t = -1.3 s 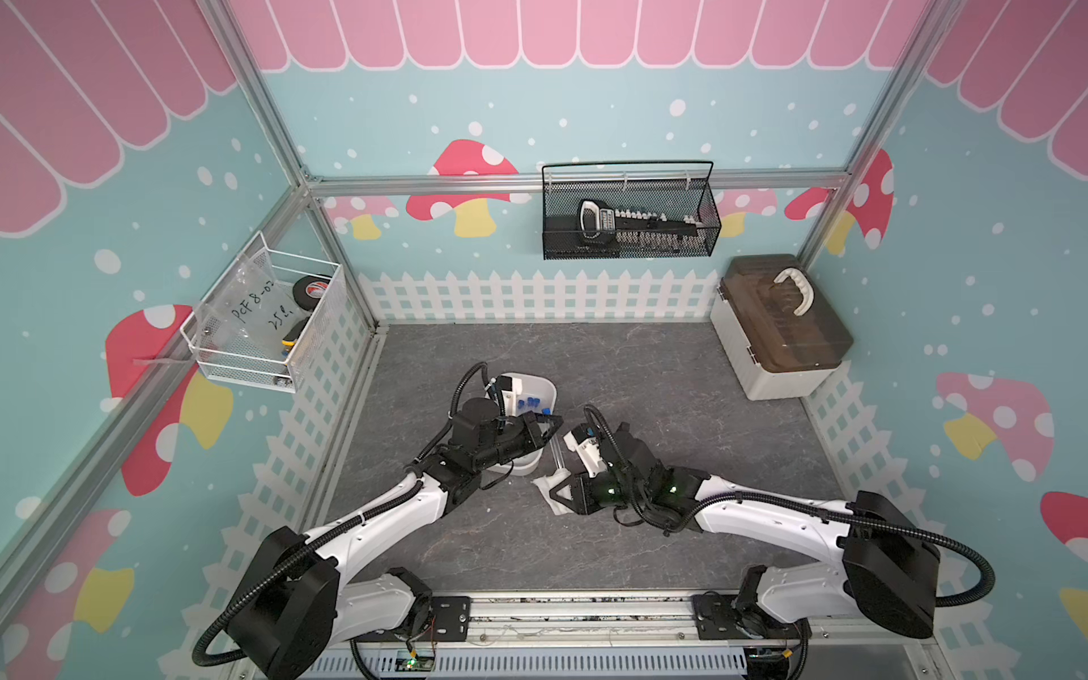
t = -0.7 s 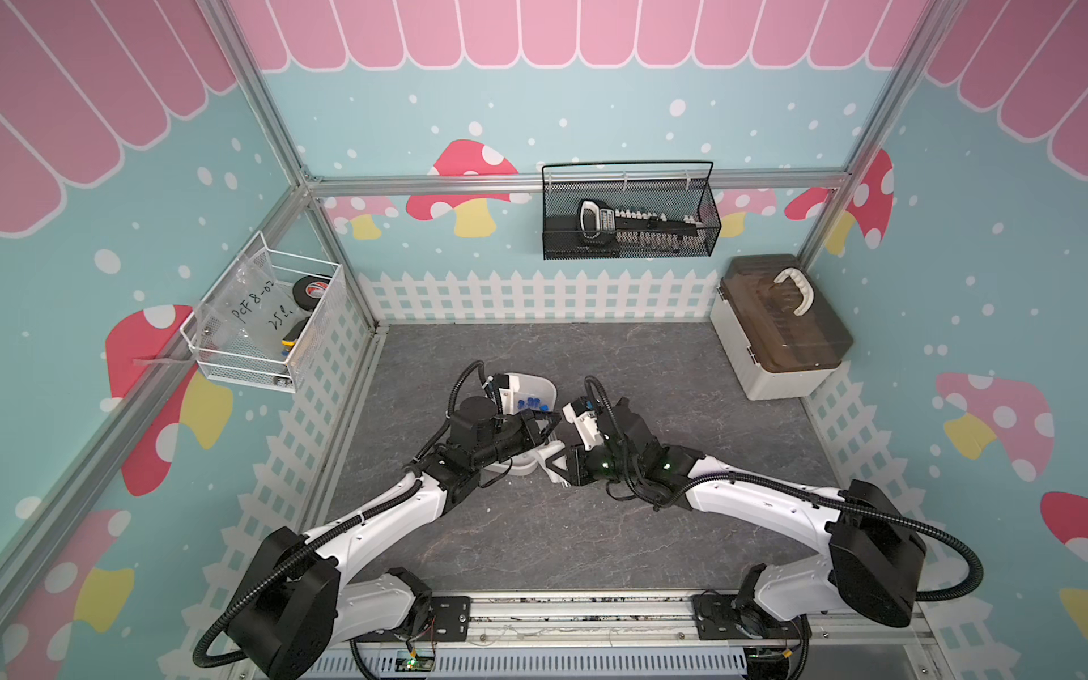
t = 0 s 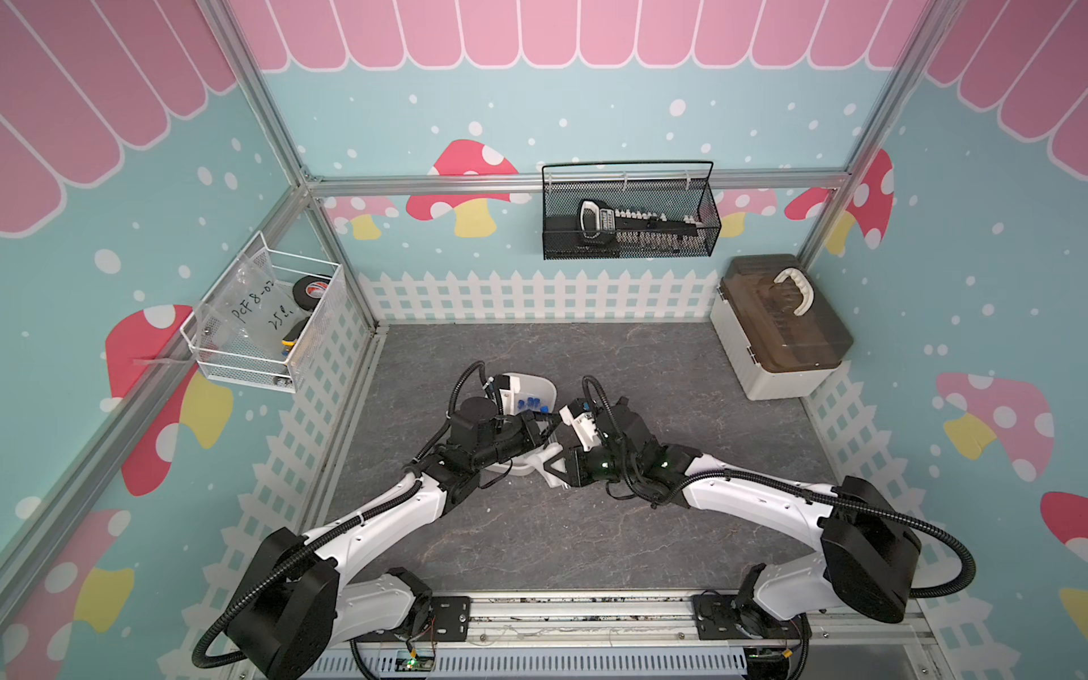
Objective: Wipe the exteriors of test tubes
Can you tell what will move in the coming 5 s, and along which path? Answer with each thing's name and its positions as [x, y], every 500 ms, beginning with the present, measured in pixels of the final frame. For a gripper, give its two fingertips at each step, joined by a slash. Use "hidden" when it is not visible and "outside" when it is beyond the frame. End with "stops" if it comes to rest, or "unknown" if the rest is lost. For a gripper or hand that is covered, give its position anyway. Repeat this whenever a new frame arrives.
blue-capped test tube: [558, 450] [556, 450] [557, 452] [556, 450] [542, 449] [508, 413] [495, 415] [498, 425] stops
white wiping cloth: [547, 462] [551, 479] [548, 458] [549, 479] [578, 501] [609, 479] [626, 488] [636, 488] [641, 490] [643, 491] [640, 477]
robot's left gripper: [557, 420]/[560, 418] [557, 421]/[560, 419] [555, 419]/[558, 417] [555, 419]/[558, 418] [539, 414]/[542, 413] [507, 387]/[511, 385] [498, 387]/[503, 387] [503, 398]/[508, 398] stops
robot's right gripper: [544, 466]/[549, 465] [547, 481]/[552, 480] [540, 443]/[545, 441] [545, 483]/[550, 482] [574, 504]/[579, 503] [606, 481]/[611, 481] [622, 489]/[627, 489] [631, 489]/[636, 489] stops

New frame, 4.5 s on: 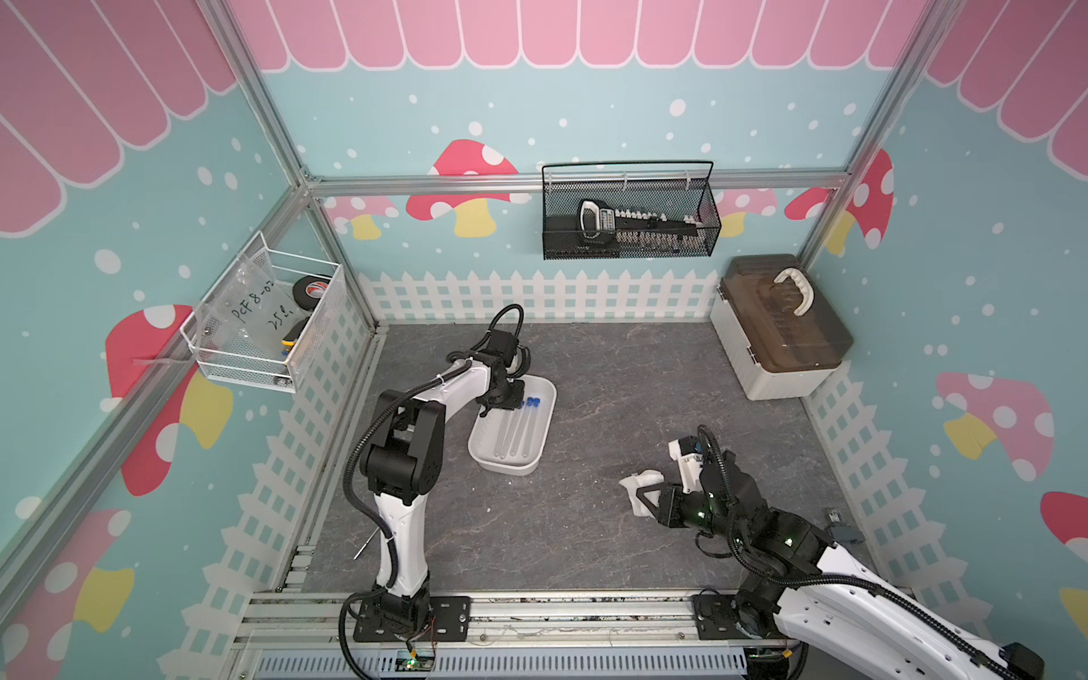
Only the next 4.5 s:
white wiping cloth: [643, 491] [640, 477] [636, 463] [637, 464] [636, 479] stops
robot's left gripper: [505, 402]/[513, 403] [506, 399]/[514, 400] [495, 362]/[505, 362] [445, 401]/[464, 397] [416, 419]/[443, 408] [378, 454]/[421, 432] [385, 448]/[428, 429] [392, 424]/[434, 409] [403, 406]/[444, 395] [406, 407]/[447, 397]
robot's right gripper: [637, 492]/[643, 492] [638, 492]/[643, 492] [633, 473]/[640, 473] [630, 463]/[641, 465] [631, 457]/[656, 460] [682, 415]/[732, 415] [714, 452]/[763, 455] [701, 414]/[745, 413] stops

